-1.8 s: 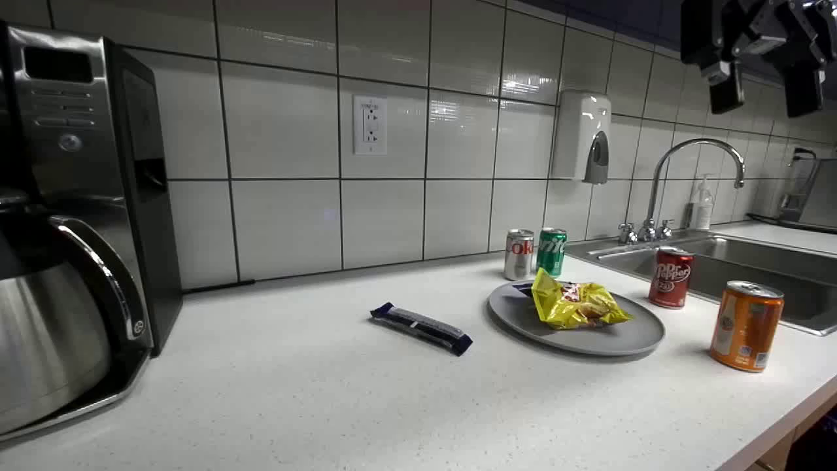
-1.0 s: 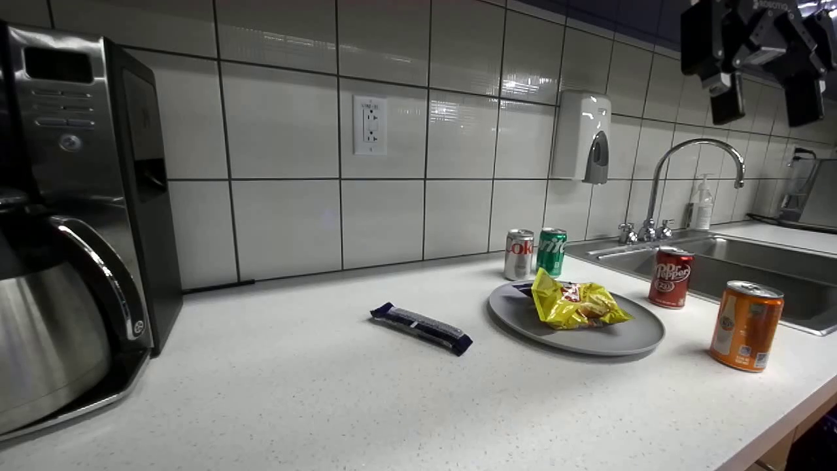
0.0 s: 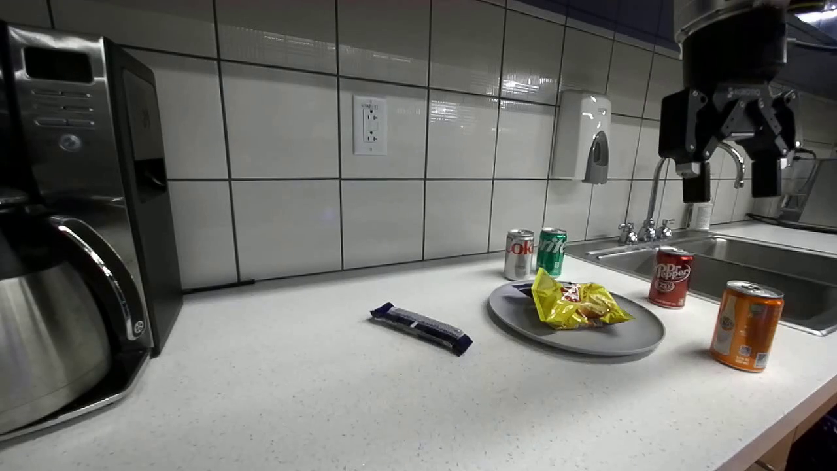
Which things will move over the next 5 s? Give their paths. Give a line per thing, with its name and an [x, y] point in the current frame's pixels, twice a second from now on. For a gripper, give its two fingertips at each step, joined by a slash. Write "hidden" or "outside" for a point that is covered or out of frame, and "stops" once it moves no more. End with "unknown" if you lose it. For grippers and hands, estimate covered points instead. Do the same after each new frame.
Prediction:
gripper: [761, 197]/[702, 203] [776, 208]/[723, 223] [784, 209]/[737, 225] [788, 210]/[749, 224] [788, 210]/[749, 224] [779, 211]/[753, 227] [764, 205]/[759, 221] [737, 210]/[746, 223] [698, 216]/[713, 228] [666, 223]/[684, 234] [645, 229]/[667, 241]

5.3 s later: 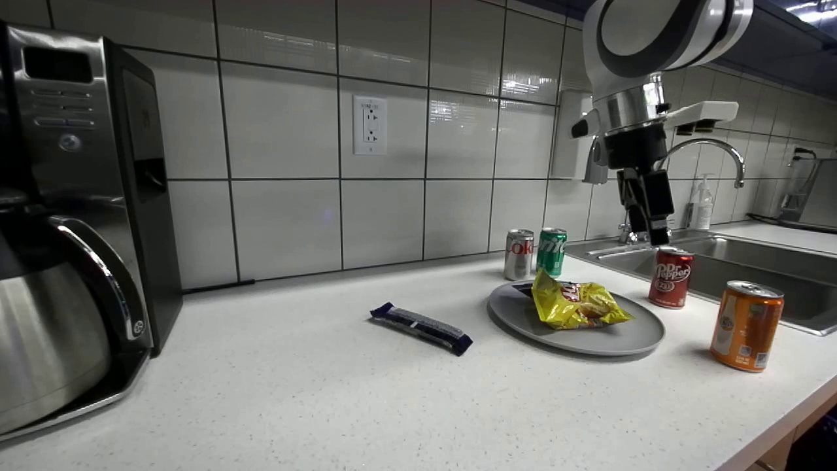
gripper: [638, 233]/[661, 244] [622, 241]/[646, 253] [601, 254]/[625, 266] [588, 261]/[613, 273] [587, 262]/[612, 274] [587, 262]/[612, 274] [587, 262]/[612, 274] [573, 265]/[599, 278] [564, 270]/[590, 285] [560, 273]/[586, 291] [560, 279]/[586, 297]

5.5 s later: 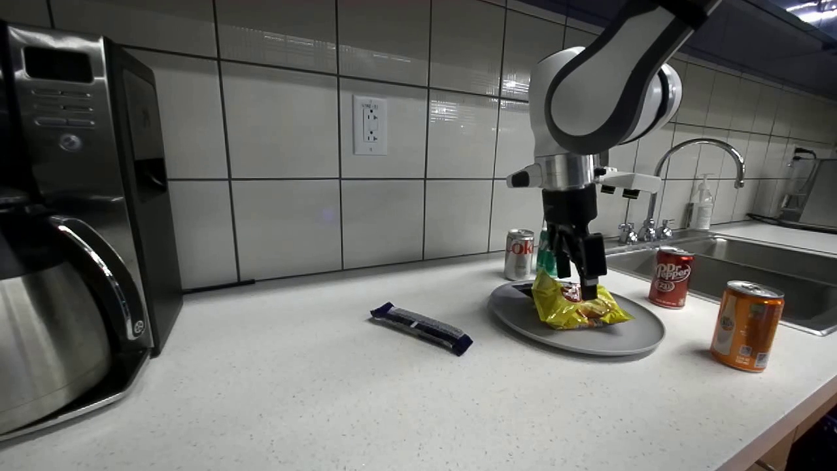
yellow chip bag: [577, 302] [577, 302] [577, 302] [577, 303] [572, 301] [560, 293] [538, 288] [523, 280] [512, 276] [496, 274] [479, 273]
gripper: [564, 279]/[590, 299] [576, 281]/[604, 301] [583, 281]/[608, 299] [591, 291]/[599, 298] [594, 293]/[594, 293] [579, 284]/[579, 284] [556, 277]/[556, 278] [539, 269]/[539, 269] [526, 265]/[526, 265] [509, 263]/[509, 263] [493, 263]/[493, 263]

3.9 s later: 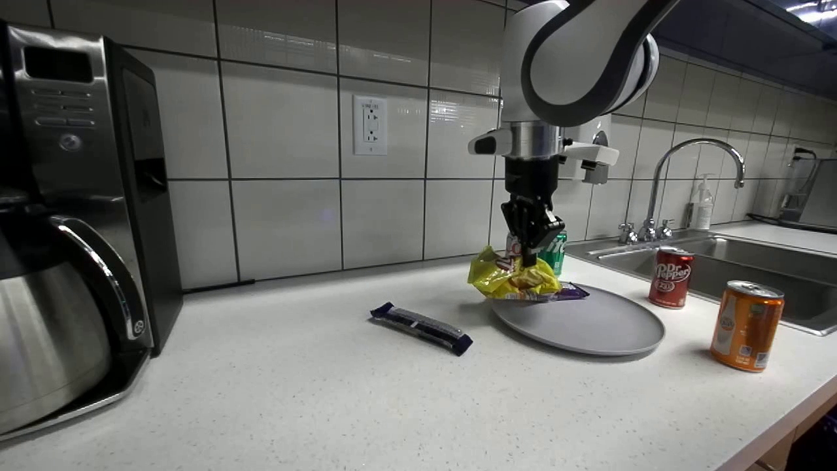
yellow chip bag: [514, 276] [498, 275] [482, 273] [467, 273] [456, 277] stops
gripper: [528, 265]/[528, 265] [511, 264]/[512, 264] [495, 263]/[495, 263] [480, 264]/[480, 264] [468, 265]/[471, 267] [456, 255]/[475, 268] [453, 248]/[481, 267] [461, 252]/[489, 272] [472, 254]/[499, 275] [484, 255]/[512, 277] [502, 254]/[529, 276]

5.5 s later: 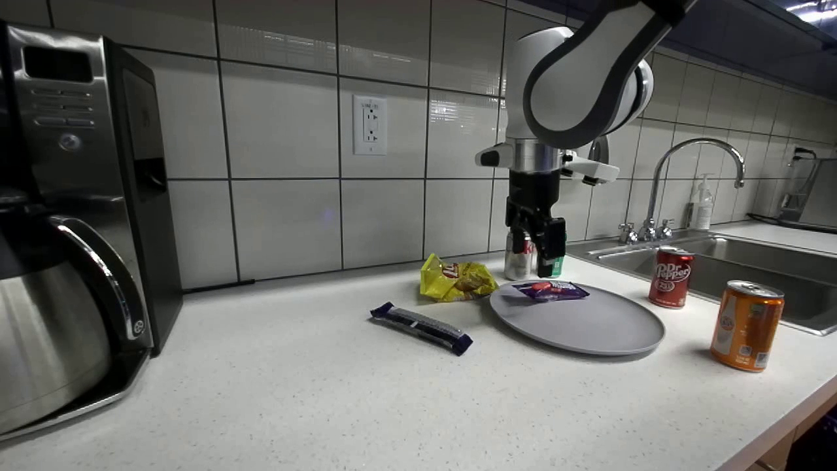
purple snack packet: [552, 290] [552, 290] [552, 290] [552, 290] [552, 290] [552, 290] [552, 290] [552, 290] [552, 290] [544, 290] [529, 288]
gripper: [518, 254]/[544, 276] [530, 253]/[557, 274] [536, 258]/[563, 279] [537, 262]/[564, 283] [534, 266]/[560, 286] [531, 273]/[557, 293] [530, 280]/[555, 300] [533, 287]/[547, 300] [536, 292]/[541, 296] [529, 292]/[533, 296] [514, 292]/[518, 296]

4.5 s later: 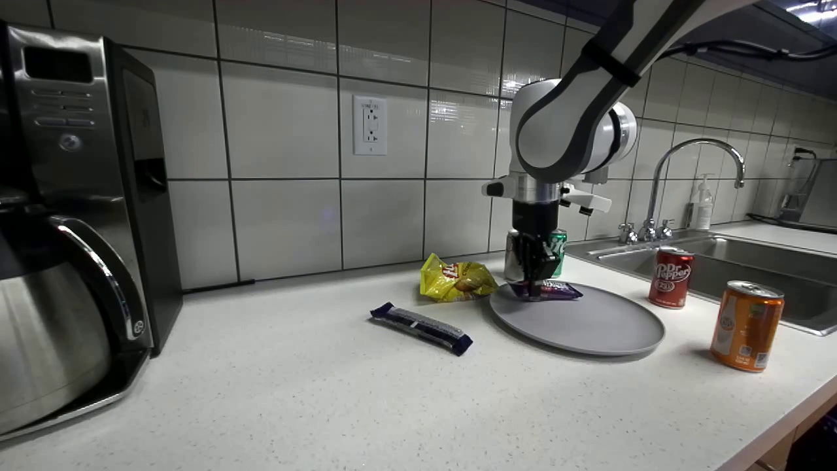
purple snack packet: [545, 290] [530, 288] [514, 286] [498, 284] [483, 285] [475, 288] [465, 288] [449, 289] [433, 290] [428, 295] [426, 301]
gripper: [530, 292]/[534, 296] [515, 292]/[519, 296] [497, 289]/[502, 293] [482, 285]/[487, 289] [466, 287]/[471, 291] [459, 289]/[464, 293] [450, 286]/[454, 291] [433, 287]/[437, 292] [419, 292]/[422, 297] [413, 293]/[418, 300] [409, 281]/[424, 302]

